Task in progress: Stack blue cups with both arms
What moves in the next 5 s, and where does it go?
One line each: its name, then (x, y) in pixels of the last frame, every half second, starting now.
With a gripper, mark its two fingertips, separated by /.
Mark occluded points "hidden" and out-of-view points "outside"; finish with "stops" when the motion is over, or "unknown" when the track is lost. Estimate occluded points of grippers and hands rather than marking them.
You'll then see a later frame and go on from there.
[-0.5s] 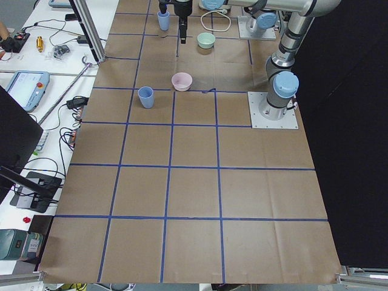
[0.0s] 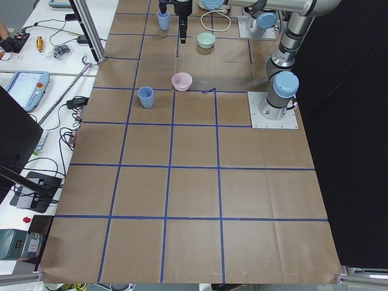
blue cup: (146, 98) (146, 98) (146, 98) (146, 98) (146, 98) (146, 98) (147, 91) (150, 76) (153, 61) (157, 53) (157, 51)
right gripper: (183, 44)/(183, 41) (176, 47)/(176, 44) (169, 51)/(169, 48) (152, 66)/(152, 63) (147, 78)/(148, 75) (145, 90)/(146, 86) (146, 88)/(146, 85) (150, 73)/(150, 70) (153, 58)/(153, 55) (157, 50)/(157, 47) (159, 47)/(159, 44)

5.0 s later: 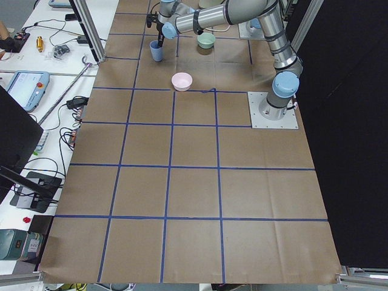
blue cup: hidden hidden hidden hidden (157, 12) (155, 21) (154, 30) (155, 36) (156, 39) (157, 41) (157, 44)
left gripper: (163, 15)/(163, 12) outside outside outside outside outside (155, 22)/(155, 20) (157, 28)/(157, 26) outside outside outside
right gripper: (159, 47)/(159, 44) (161, 44)/(161, 41) (163, 41)/(163, 38) (165, 38)/(165, 35) (175, 41)/(175, 38) (180, 43)/(180, 40) (185, 45)/(185, 42) stops

